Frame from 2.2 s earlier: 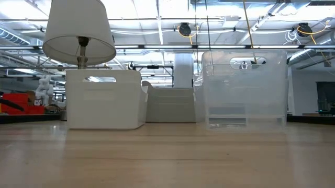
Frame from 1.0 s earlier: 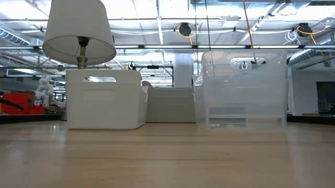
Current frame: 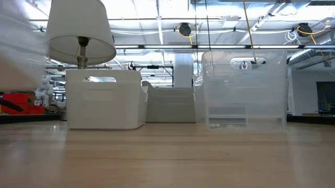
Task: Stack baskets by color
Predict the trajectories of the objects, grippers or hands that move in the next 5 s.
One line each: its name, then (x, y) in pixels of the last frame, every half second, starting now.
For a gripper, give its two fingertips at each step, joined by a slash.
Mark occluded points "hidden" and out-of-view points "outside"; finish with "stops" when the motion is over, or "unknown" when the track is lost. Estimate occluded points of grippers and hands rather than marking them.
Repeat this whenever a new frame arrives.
white plastic basket: (10, 46) (71, 20) (114, 4) (132, 2) (141, 4) (118, 17) (111, 42) (106, 59) (105, 62) (111, 59) (112, 58)
left gripper: outside outside outside outside outside (70, 12)/(74, 11) (70, 40)/(74, 39) (66, 52)/(70, 51) (69, 53)/(73, 52) (75, 52)/(79, 51) (76, 51)/(80, 50)

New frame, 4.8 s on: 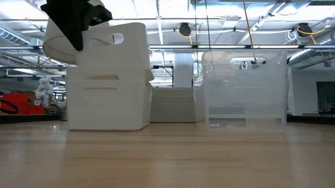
white plastic basket: (114, 56) (110, 60) (108, 68) (108, 78) (108, 83) (108, 83) (109, 82) (116, 82) (119, 82) (126, 82) (127, 82)
pair of nested white baskets: (108, 100) (108, 100) (107, 100) (108, 100) (108, 100) (108, 100) (109, 100) (116, 100) (119, 100) (126, 100) (127, 100)
left gripper: (79, 51)/(83, 50) (72, 53)/(76, 52) (72, 54)/(76, 53) (88, 33)/(92, 31) (97, 28)/(100, 26) (102, 40)/(105, 37) (84, 70)/(88, 68) (88, 83)/(91, 81) (89, 94)/(92, 92) (92, 100)/(95, 97) (86, 57)/(98, 48)
right gripper: outside outside outside outside outside outside (261, 10)/(260, 7) (251, 15)/(250, 12) (245, 19)/(244, 16) (244, 21)/(244, 18) (246, 14)/(246, 11)

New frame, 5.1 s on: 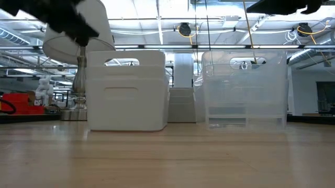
left gripper: (84, 46)/(98, 35) (104, 31)/(109, 25) (111, 31)/(112, 28) (108, 37)/(109, 34) (104, 41)/(105, 38) (100, 45)/(101, 42) (98, 47)/(99, 44) (96, 48)/(97, 45) stops
right gripper: (247, 12)/(247, 9) (252, 18)/(251, 15) (254, 27)/(253, 24) (256, 34)/(256, 31) (259, 39)/(259, 36) (263, 44)/(262, 41) (264, 44)/(263, 41) (264, 40)/(263, 37) (264, 36)/(263, 33) (263, 40)/(262, 37) (262, 44)/(261, 41)

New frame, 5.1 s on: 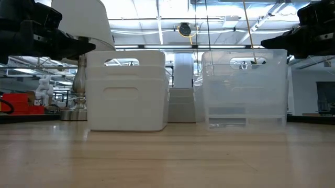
left gripper: (95, 49)/(96, 45) (87, 50)/(88, 47) (81, 55)/(82, 51) (80, 56)/(81, 53) (81, 56)/(82, 53) (82, 56)/(83, 53) (82, 56)/(83, 53) (82, 56)/(83, 53) stops

